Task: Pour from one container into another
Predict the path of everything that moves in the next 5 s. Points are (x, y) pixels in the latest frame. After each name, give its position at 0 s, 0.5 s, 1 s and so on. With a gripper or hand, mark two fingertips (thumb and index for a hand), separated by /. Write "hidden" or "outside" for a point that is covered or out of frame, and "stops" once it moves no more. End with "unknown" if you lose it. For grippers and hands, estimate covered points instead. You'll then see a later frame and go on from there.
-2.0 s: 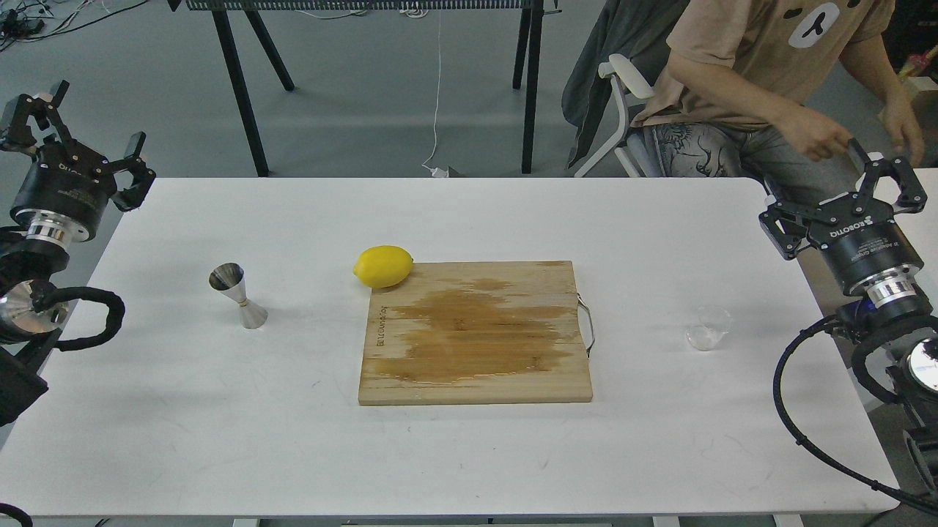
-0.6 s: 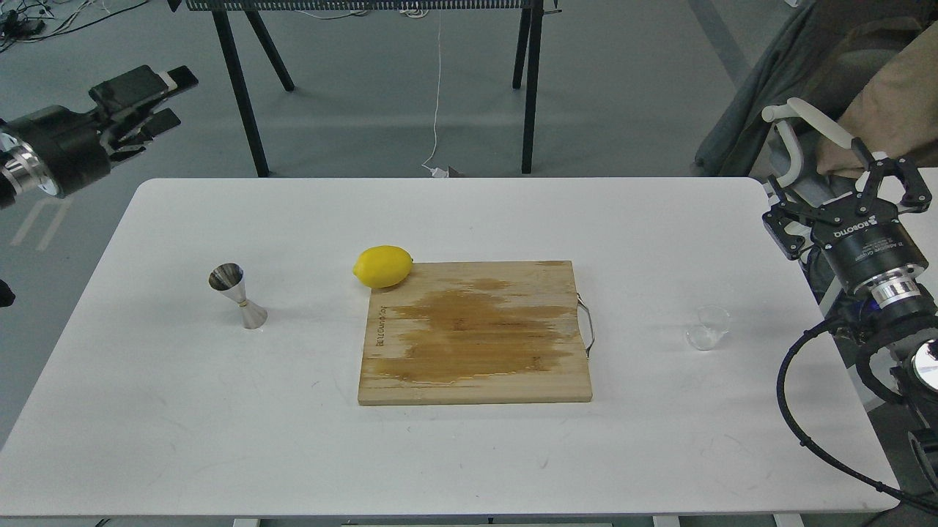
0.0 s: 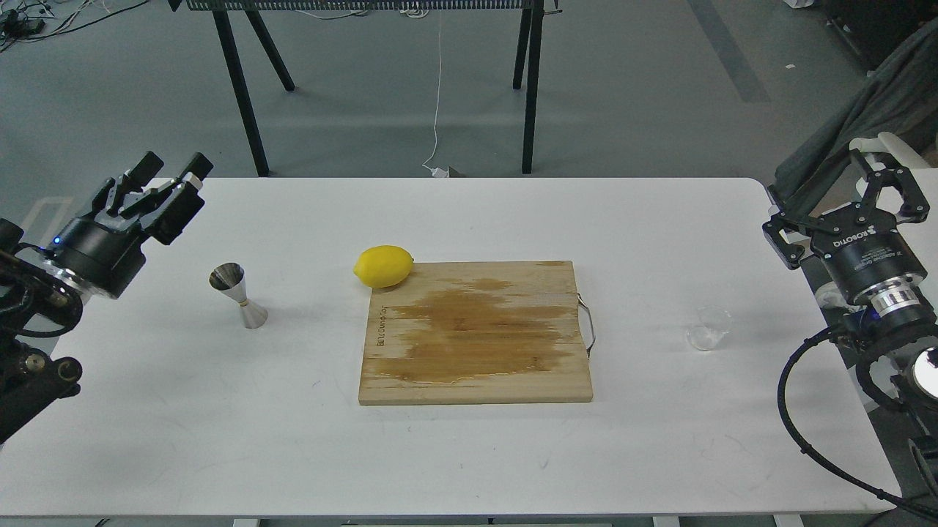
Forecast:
steel jigger: (237, 296) (237, 296) (237, 296) (237, 296) (237, 296) (237, 296) (237, 296) (241, 287) (246, 236) (350, 83) (479, 213)
robot's left gripper: (210, 162)/(164, 158) (213, 251)/(161, 240) (236, 312)/(187, 304) (260, 321)/(212, 315) (280, 304)/(233, 298) (291, 292)/(246, 287) (278, 294)/(251, 291) (268, 286)/(263, 285) (262, 243)/(256, 242) (381, 81)/(376, 79) (531, 210)/(526, 207)
robot's right gripper: (854, 152)/(777, 185) (853, 161)/(777, 193) (853, 163)/(777, 195) (858, 162)/(781, 194) (861, 161)/(783, 193) (863, 163)/(786, 195) (862, 163)/(785, 194) (862, 164)/(784, 196) (862, 166)/(784, 198) (870, 164)/(791, 195) (873, 162)/(794, 193)

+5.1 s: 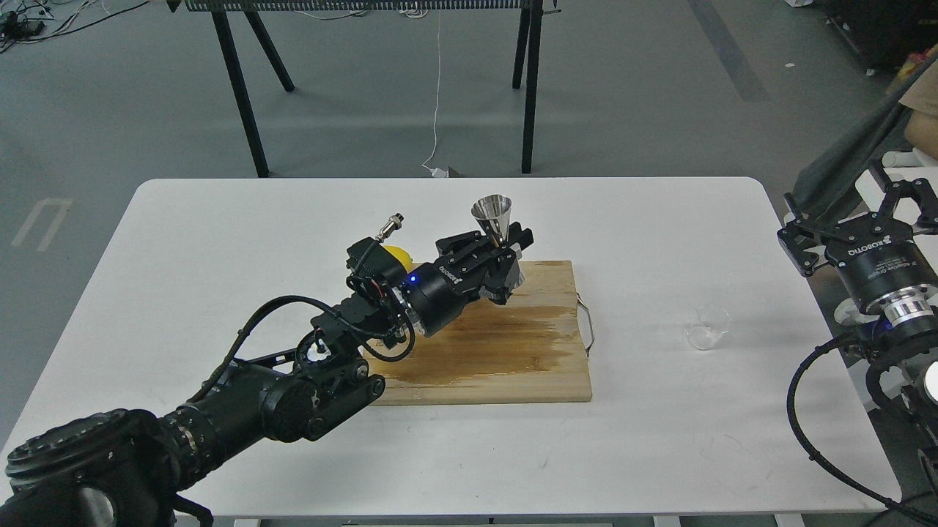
steel jigger: (500, 236) (477, 290) (465, 297) (462, 305) (462, 313) (465, 322) stops
robot's left gripper: (533, 235)/(528, 232) (505, 302)/(499, 298) (498, 305)/(486, 297) (494, 303)/(480, 295) (499, 309)/(472, 293) (505, 318)/(465, 294) (516, 323)/(476, 296) (514, 327)/(475, 300) (510, 332)/(470, 306) (503, 334)/(463, 309) (481, 341)/(442, 316)

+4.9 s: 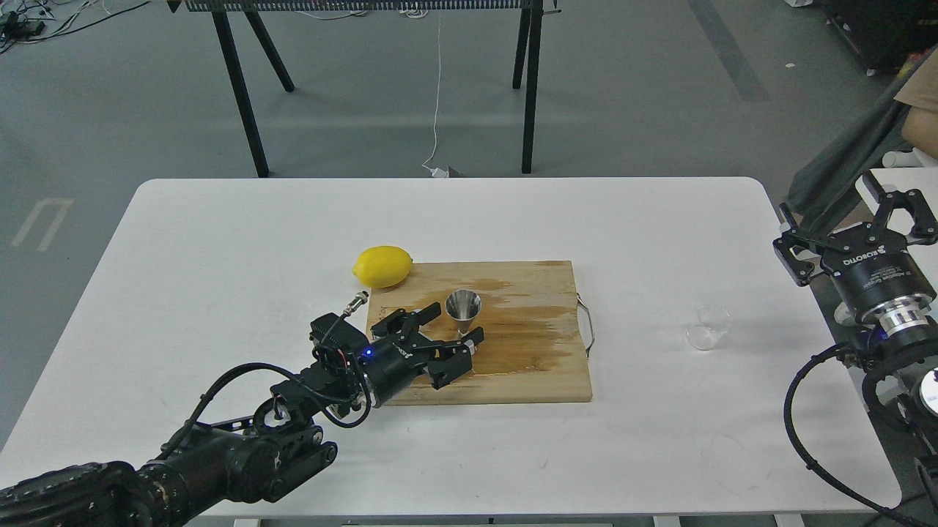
human hand on the left: outside outside outside outside outside outside outside outside outside (873, 201)/(858, 214) (848, 208)/(836, 220)
robot's left gripper: (484, 339)/(444, 314) (471, 346)/(433, 322) (357, 240)/(327, 250) (159, 107)/(193, 161) (73, 88)/(137, 139) (94, 99)/(156, 149) (89, 107)/(149, 156) (91, 114)/(150, 163) (86, 118)/(146, 167) (85, 124)/(143, 172) (83, 127)/(141, 175)
robot's right gripper: (867, 174)/(789, 203) (868, 174)/(791, 204) (869, 175)/(791, 205) (860, 176)/(783, 204) (832, 160)/(757, 177) (782, 222)/(718, 234) (749, 244)/(689, 255) (727, 293)/(671, 303) (733, 301)/(676, 311) (745, 298)/(688, 306) (757, 305)/(700, 313)

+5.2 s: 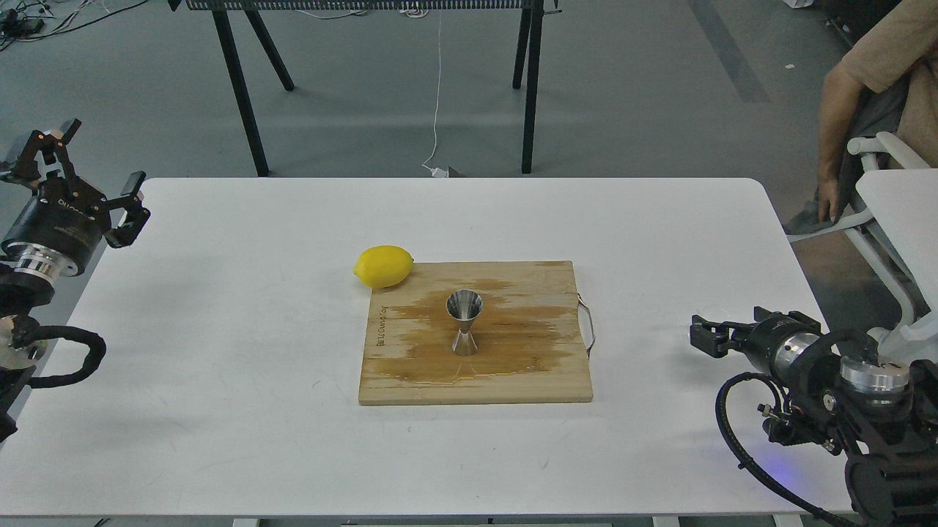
small clear glass cup: (709, 328) (709, 328) (709, 328) (709, 328) (709, 328) (709, 328) (709, 328) (707, 328) (706, 328) (703, 316) (688, 279)
human hand on the left: (838, 211)/(828, 222) (802, 202)/(792, 213) (778, 188)/(766, 199) (794, 191)/(783, 204) (832, 231)/(817, 245) (798, 174)/(783, 187) (805, 182)/(794, 196) (815, 189)/(805, 201) (802, 192)/(791, 203) (787, 202)/(775, 214) (798, 216)/(788, 230)
robot's right gripper: (758, 311)/(701, 318) (756, 316)/(700, 324) (751, 324)/(696, 330) (738, 323)/(689, 329) (737, 322)/(689, 328) (731, 320)/(691, 326) (730, 321)/(689, 329) (727, 321)/(691, 328) (718, 325)/(690, 330) (716, 324)/(690, 329) (702, 262)/(677, 274)

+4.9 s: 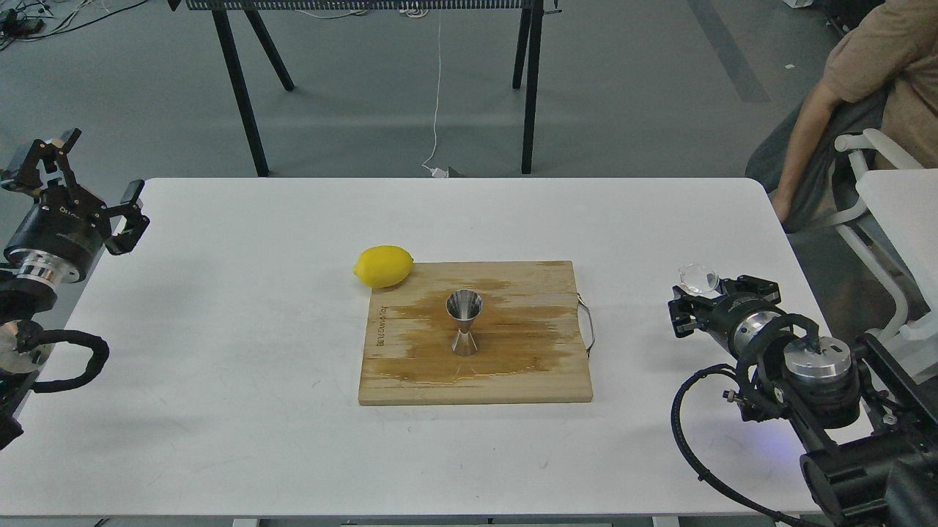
small clear glass cup: (699, 288) (635, 231) (517, 229) (481, 242) (481, 252) (477, 258) (474, 265) (472, 271) (470, 270) (464, 274) (459, 276)
human hand on the left: (787, 212)/(777, 224) (851, 231)/(843, 262) (840, 209)/(828, 239) (823, 212)/(812, 233) (830, 207)/(820, 225) (843, 200)/(830, 226) (837, 198)/(821, 222) (840, 200)/(828, 212) (837, 198)/(824, 209) (825, 204)/(812, 213) (839, 193)/(824, 200)
robot's right gripper: (711, 279)/(685, 288) (624, 206)/(603, 227) (520, 199)/(509, 225) (479, 211)/(476, 237) (484, 224)/(485, 249) (474, 227)/(479, 251) (469, 240)/(478, 261) (468, 243)/(478, 263) (461, 250)/(473, 269) (455, 248)/(468, 267) (450, 251)/(464, 268)

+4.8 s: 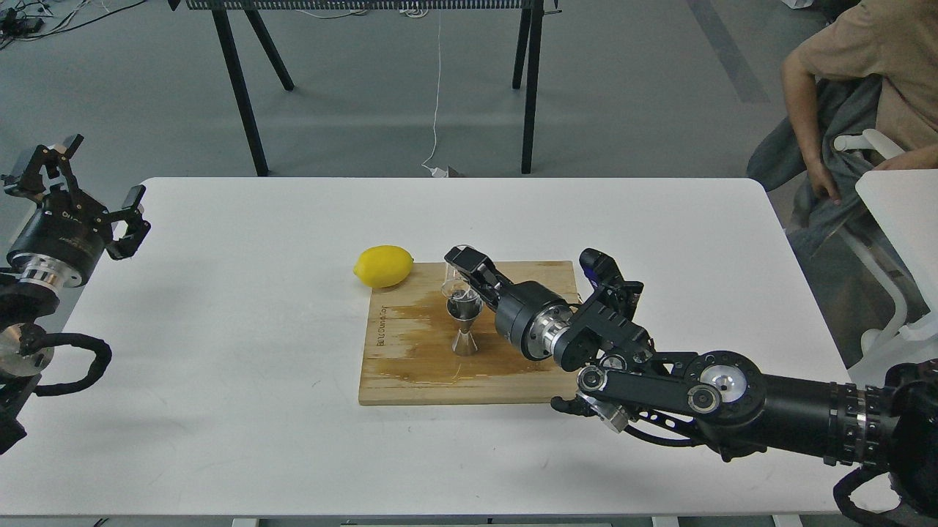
small clear glass cup: (460, 277) (456, 274) (455, 273) (456, 268) (482, 254) (604, 260) (719, 267) (710, 303) (706, 318) stops
human hand on the left: (837, 195)/(822, 201) (845, 190)/(827, 199) (828, 190)/(809, 201) (815, 184)/(796, 195) (813, 164)/(803, 177) (812, 151)/(797, 162) (812, 138)/(793, 149) (838, 151)/(821, 163) (934, 154)/(923, 168) outside outside
robot's right gripper: (452, 252)/(466, 270) (445, 256)/(461, 272) (441, 254)/(459, 268) (441, 258)/(458, 271) (457, 212)/(468, 234) (621, 152)/(601, 176) (734, 262)/(706, 269) (721, 310)/(695, 314) (723, 312)/(688, 318) (734, 310)/(679, 318) (733, 306)/(677, 315)

